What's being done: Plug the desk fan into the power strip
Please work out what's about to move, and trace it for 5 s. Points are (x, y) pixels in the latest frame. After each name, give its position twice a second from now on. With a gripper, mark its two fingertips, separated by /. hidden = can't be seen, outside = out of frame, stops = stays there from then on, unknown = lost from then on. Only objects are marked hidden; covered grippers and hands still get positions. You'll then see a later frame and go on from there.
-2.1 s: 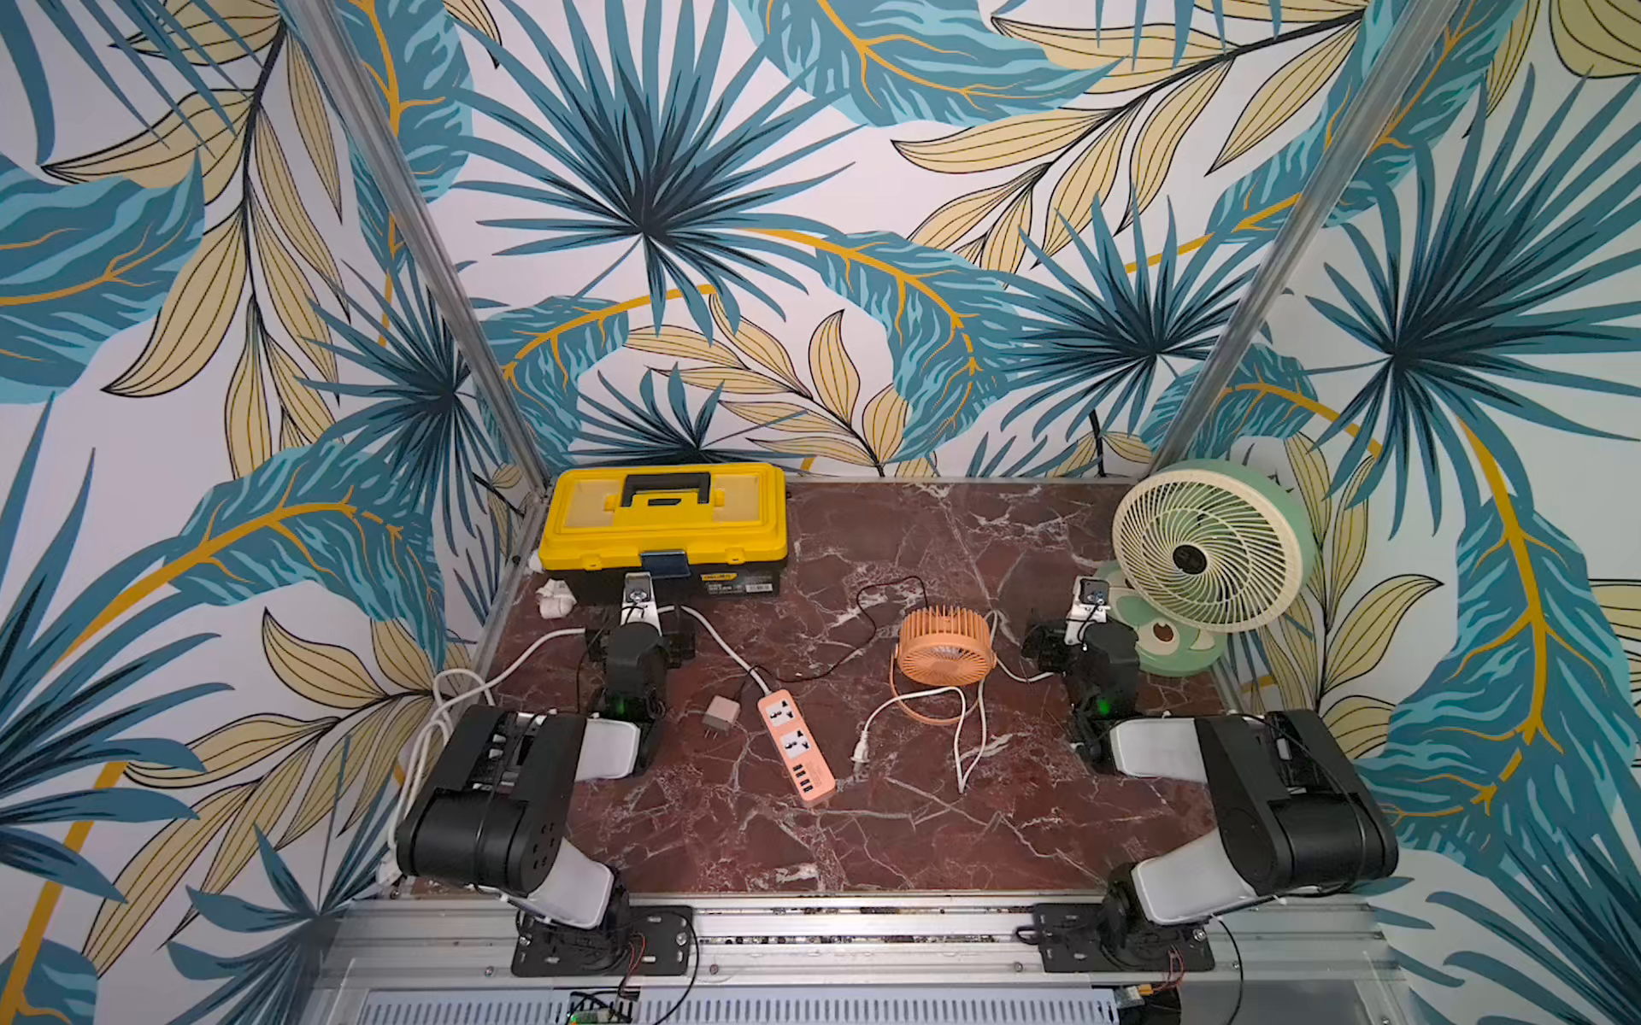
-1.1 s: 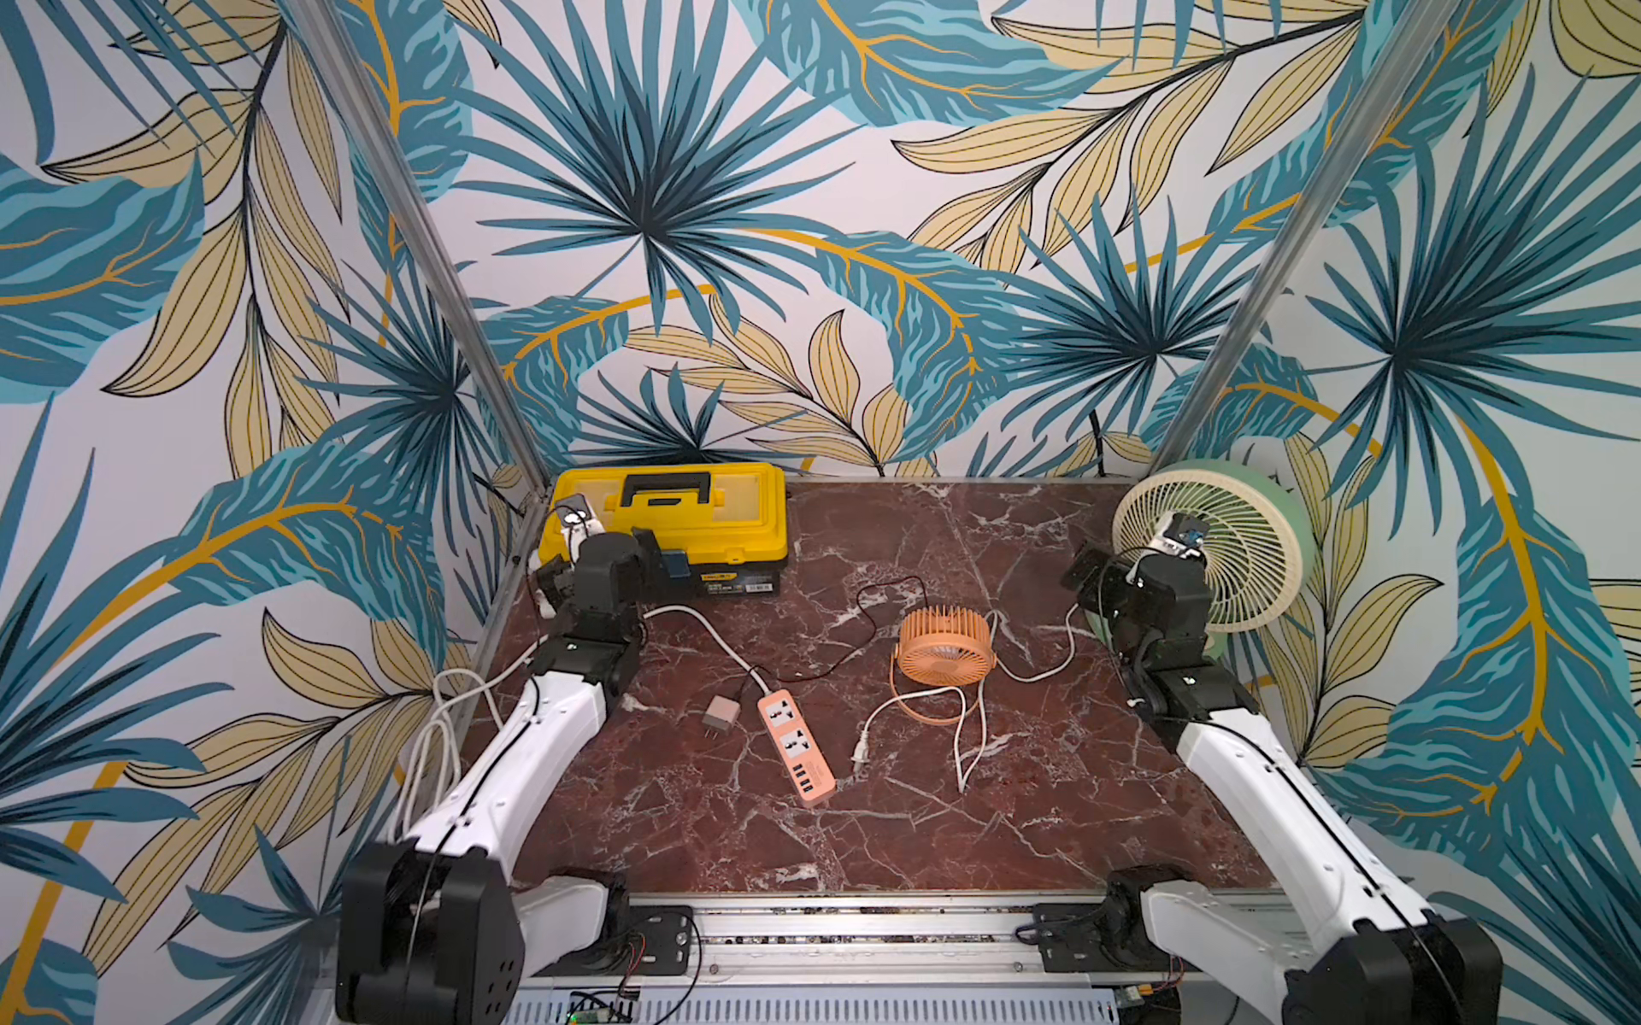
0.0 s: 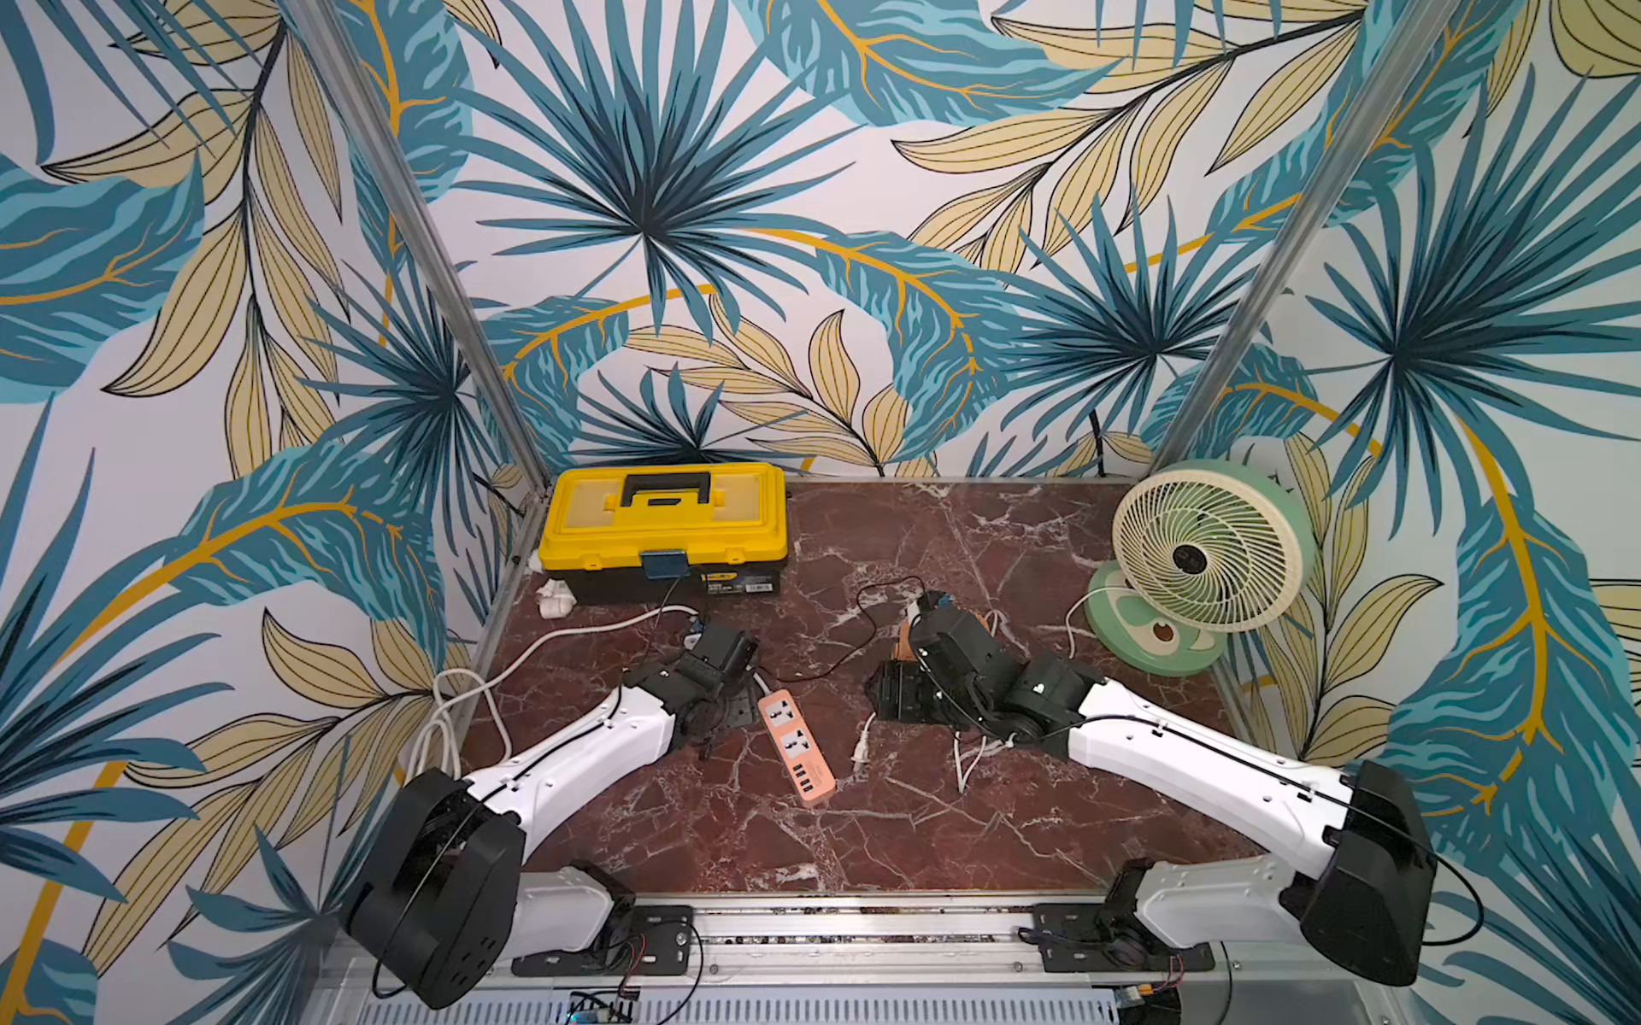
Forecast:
pink power adapter: hidden hidden hidden hidden (763, 648) (805, 661) (824, 673) (826, 677) (826, 684) (828, 676) (826, 658)
robot's left gripper: (699, 708)/(745, 699) (689, 716)/(734, 708) (700, 720)/(739, 712) (704, 714)/(733, 708) (757, 650)/(786, 653) (803, 667)/(829, 681) (815, 676)/(841, 696) (817, 677)/(842, 698) (818, 683)/(844, 704) (782, 662)/(844, 694) (732, 745)/(777, 737)
robot's right gripper: (866, 689)/(914, 691) (863, 686)/(905, 693) (853, 692)/(894, 699) (846, 688)/(887, 693) (824, 643)/(858, 652) (816, 648)/(851, 654) (821, 663)/(849, 665) (822, 670)/(847, 671) (824, 679)/(839, 678) (829, 677)/(844, 677) (819, 652)/(836, 651)

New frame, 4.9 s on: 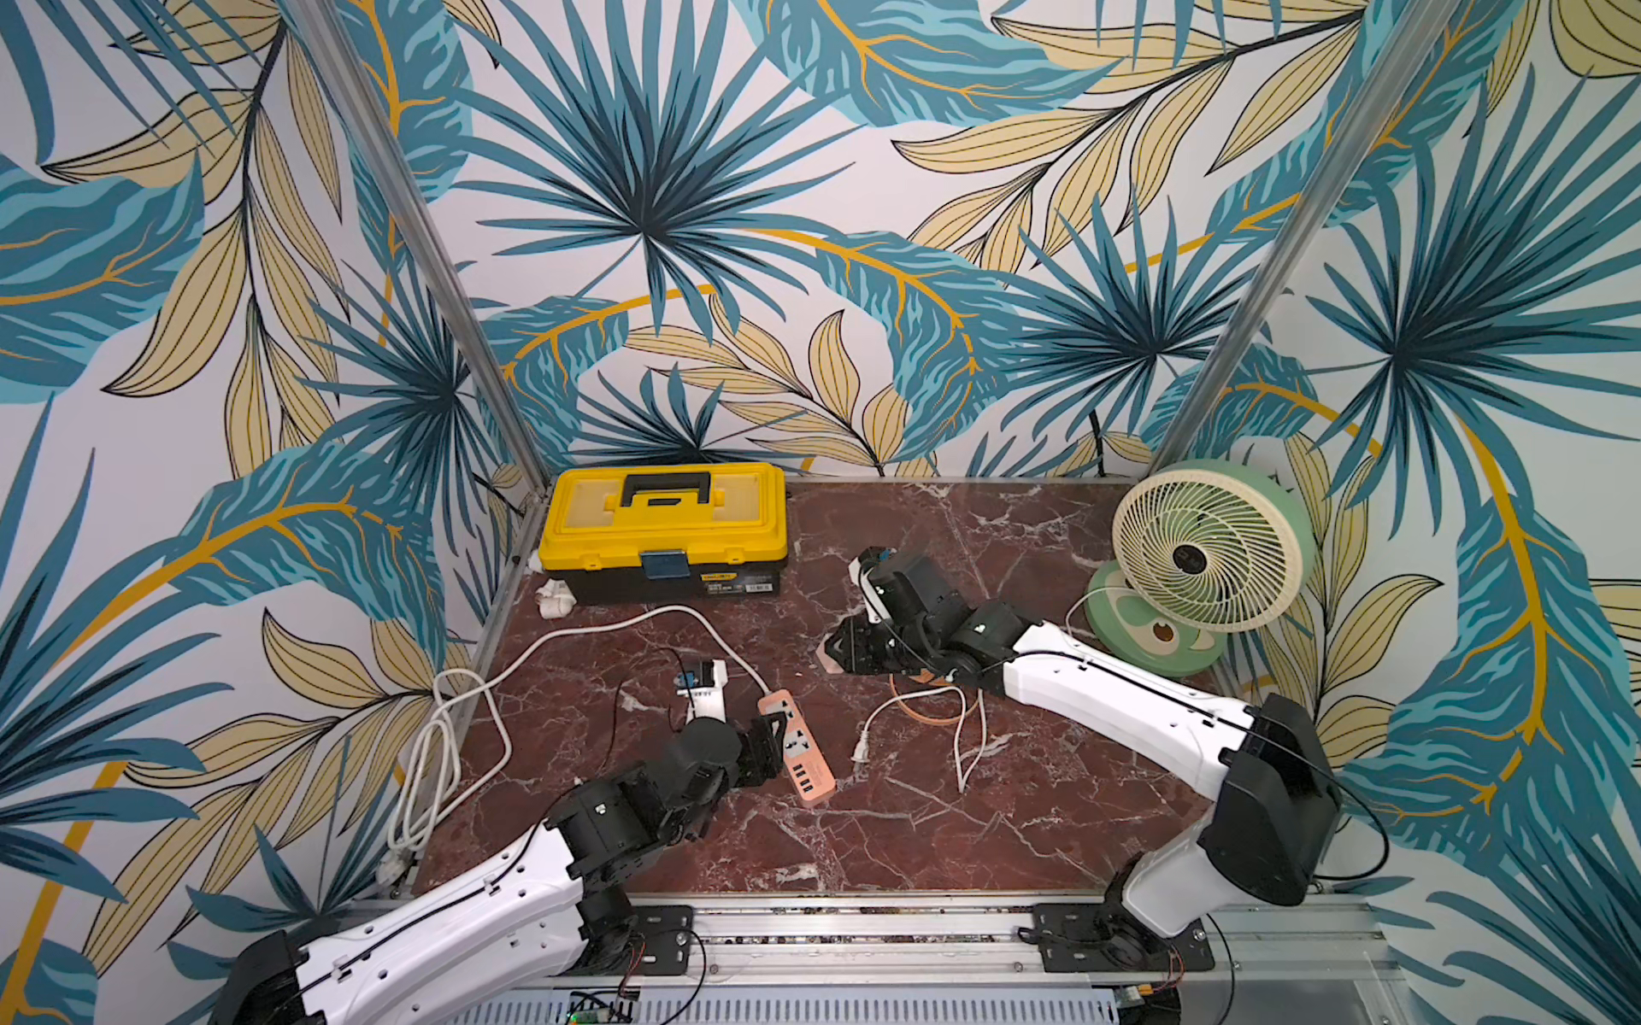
pink power adapter: (833, 653) (797, 674) (795, 687) (800, 694) (793, 700) (782, 708) (777, 712) (771, 708) stops
robot's left gripper: (736, 721)/(785, 717) (742, 755)/(772, 741) (753, 760)/(779, 745) (759, 770)/(785, 756) (761, 769)/(786, 755) (758, 768)/(783, 754) stops
robot's right gripper: (827, 648)/(844, 647) (787, 667)/(803, 662) (785, 680)/(801, 674) (785, 683)/(801, 677) (784, 692)/(801, 685) (781, 701)/(797, 693) (780, 703)/(797, 694) (773, 698)/(790, 689) (771, 697)/(787, 689) (770, 695)/(787, 688) (770, 701)/(809, 683)

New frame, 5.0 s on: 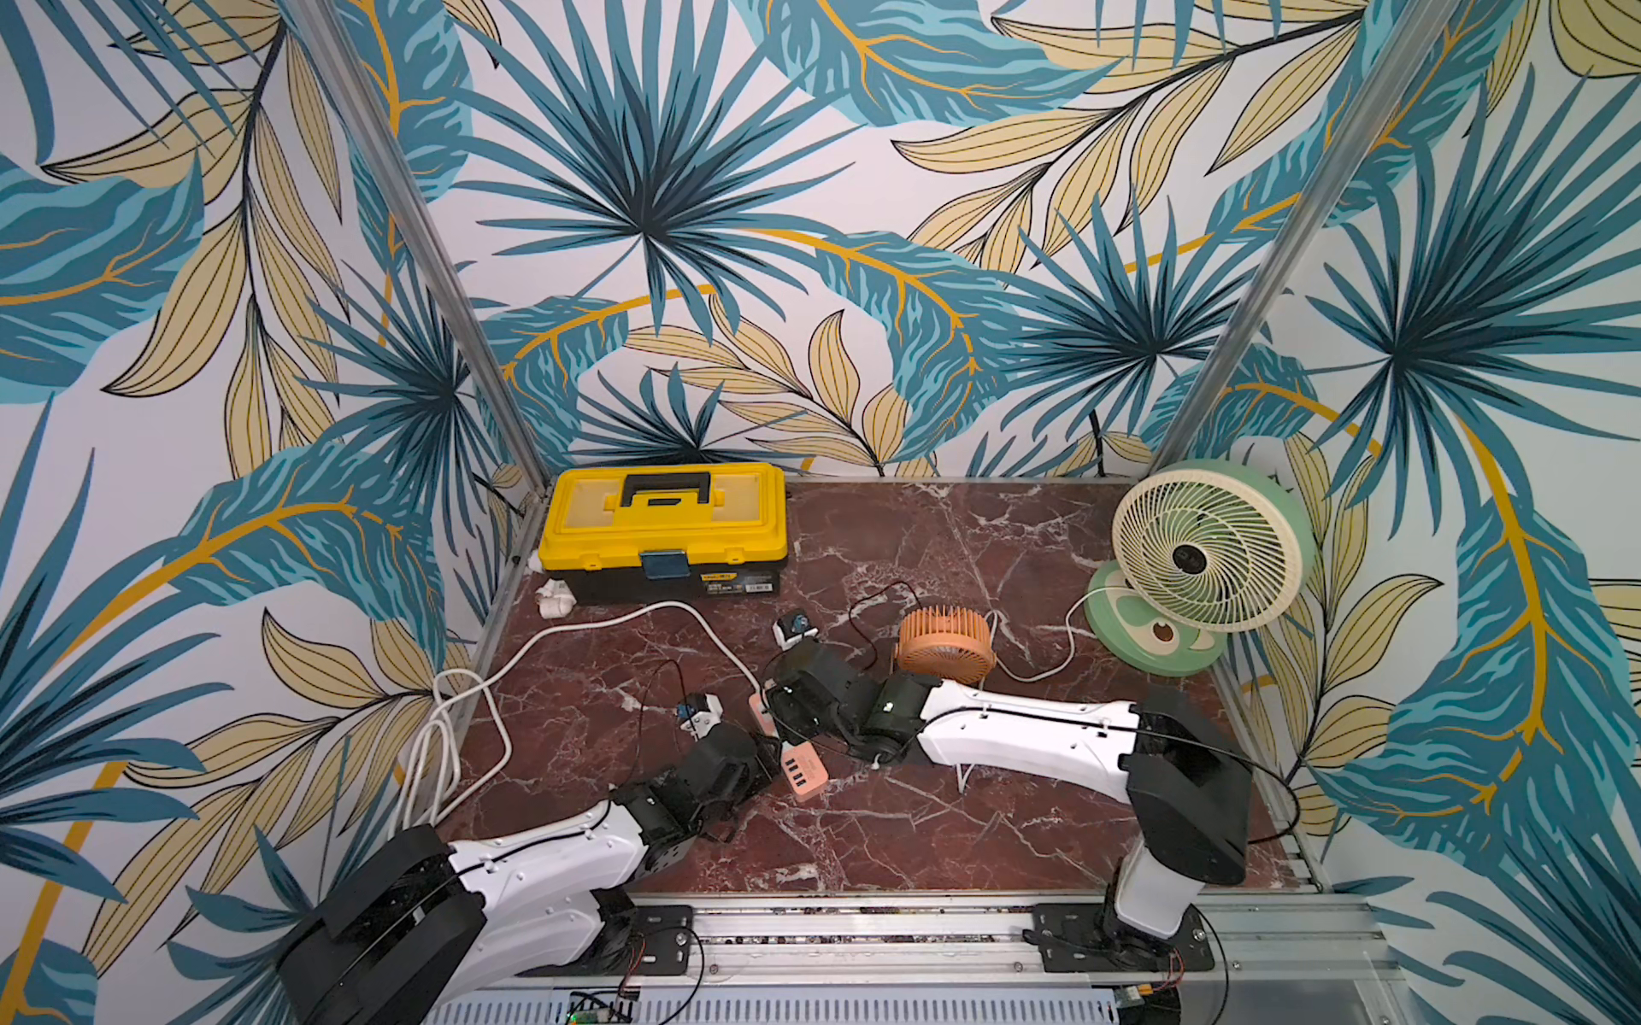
robot's left gripper: (754, 760)/(778, 744) (750, 755)/(776, 741) (744, 763)/(775, 752) (718, 728)/(761, 715) (741, 720)/(780, 709) (763, 773)/(805, 773) (766, 758)/(806, 756) (777, 756)/(822, 759) (781, 750)/(826, 758) (793, 754)/(837, 771) (837, 767)/(868, 793)
robot's right gripper: (769, 698)/(809, 681) (828, 718)/(872, 709) (847, 737)/(895, 735) (840, 745)/(892, 740) (873, 730)/(927, 726) (864, 723)/(915, 721) (861, 722)/(902, 726) (856, 720)/(884, 724) (859, 722)/(869, 724) (885, 722)/(887, 722) (870, 725)/(871, 725)

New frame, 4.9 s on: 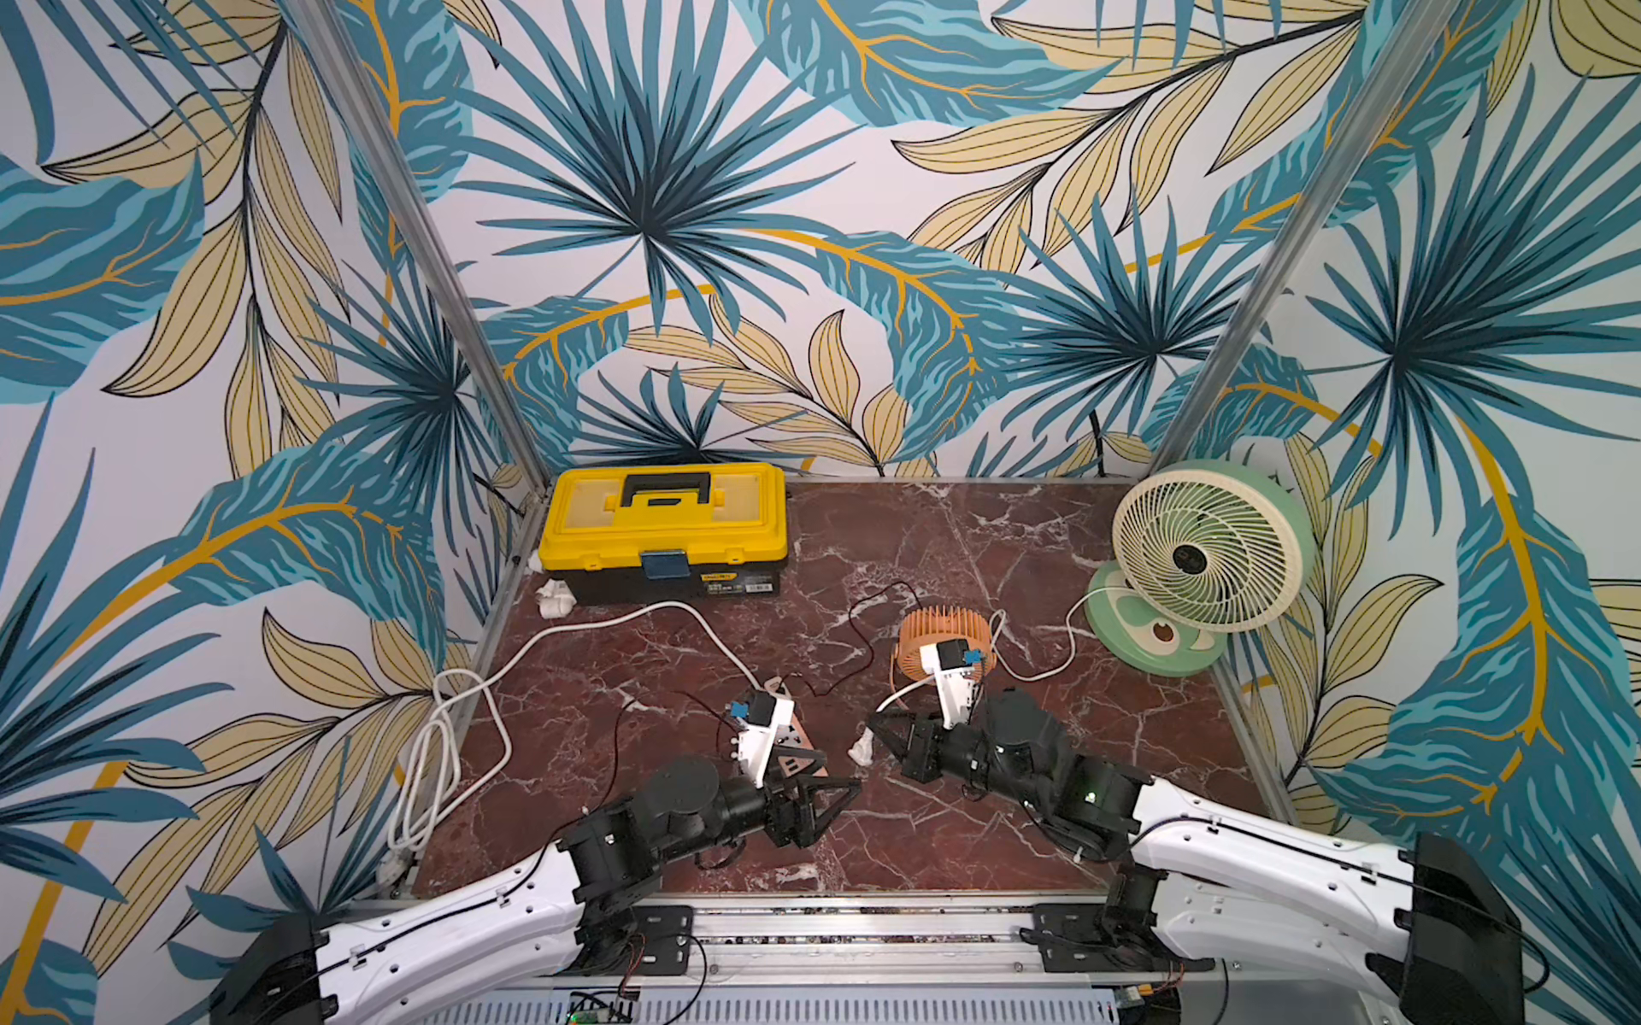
white cable plug: (864, 748) (864, 758) (857, 758) (852, 759) (849, 761) (849, 776) (849, 787) (849, 787) (879, 758) (867, 749) (854, 740)
robot's left gripper: (827, 759)/(860, 786) (849, 769)/(873, 791) (850, 760)/(871, 779) (853, 764)/(868, 777) (849, 766)/(861, 777) (854, 778)/(865, 792) (854, 790)/(865, 804) (827, 763)/(863, 801) (759, 733)/(808, 751) (757, 765)/(798, 769) (755, 772)/(787, 770)
robot's right gripper: (868, 719)/(870, 719) (871, 728)/(872, 728) (862, 731)/(863, 730) (859, 733)/(860, 733) (857, 743)/(873, 741) (859, 772)/(874, 768) (855, 779)/(862, 777) (854, 779)/(857, 778) (887, 746)/(891, 745) (880, 722)/(885, 720) (869, 723)/(875, 720)

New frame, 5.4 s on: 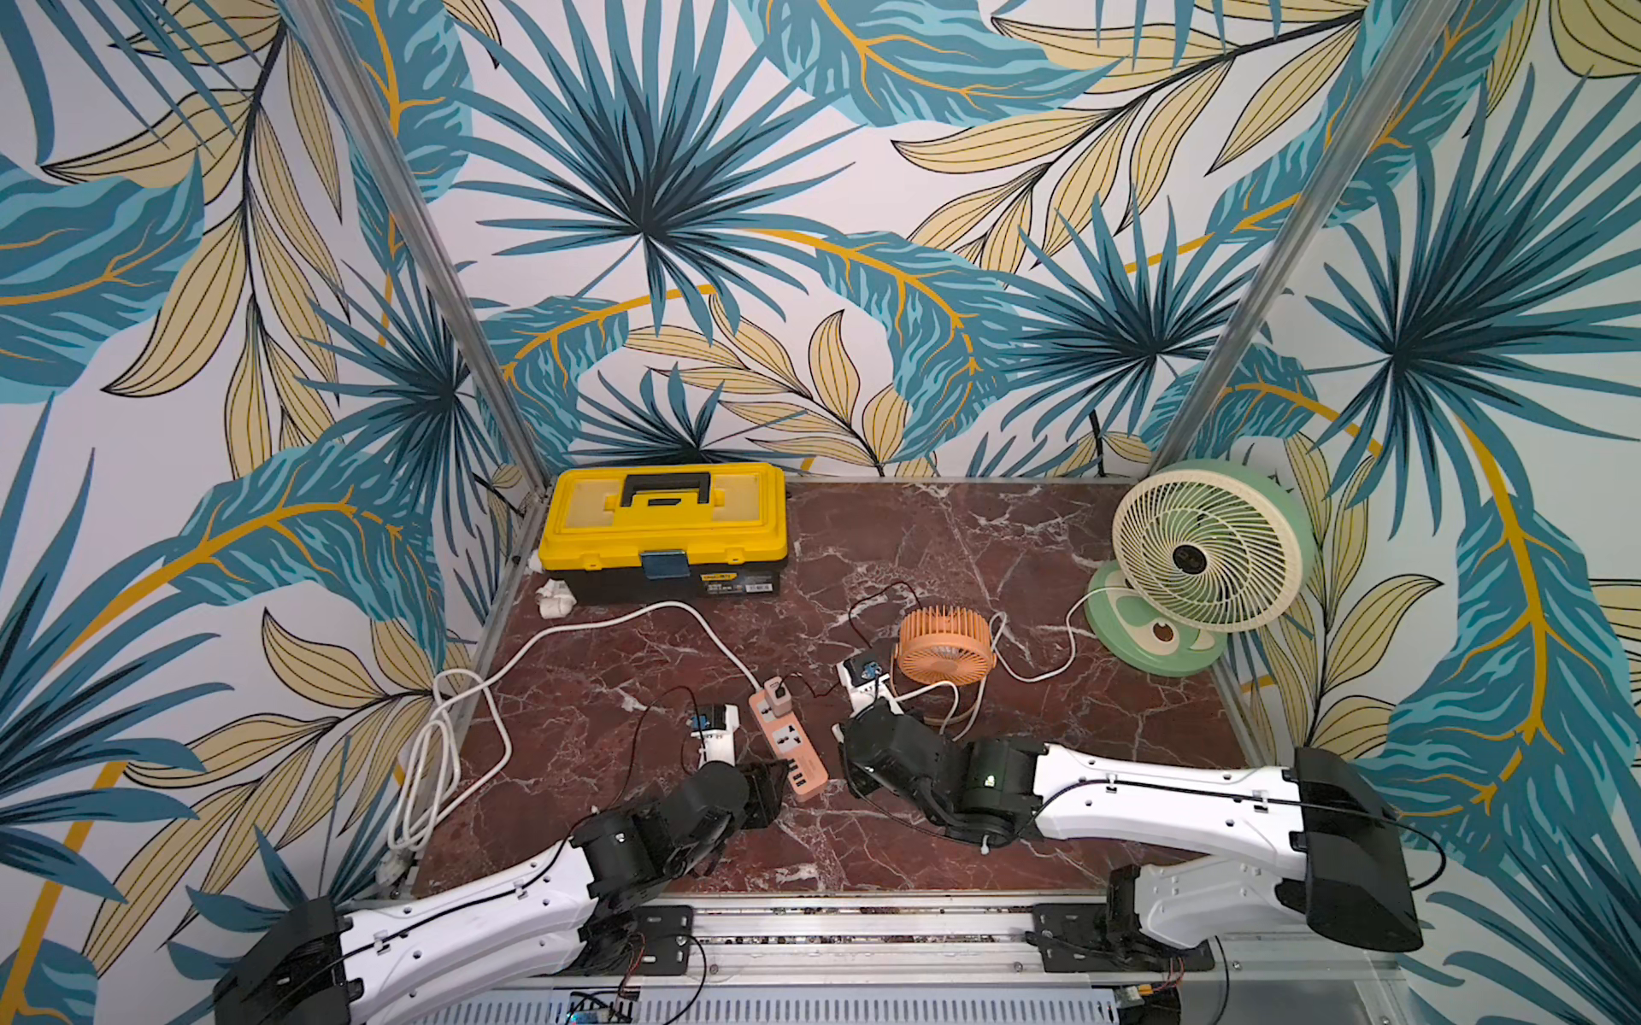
robot's right gripper: (843, 723)/(849, 720) (804, 733)/(810, 730) (797, 727)/(802, 724) stops

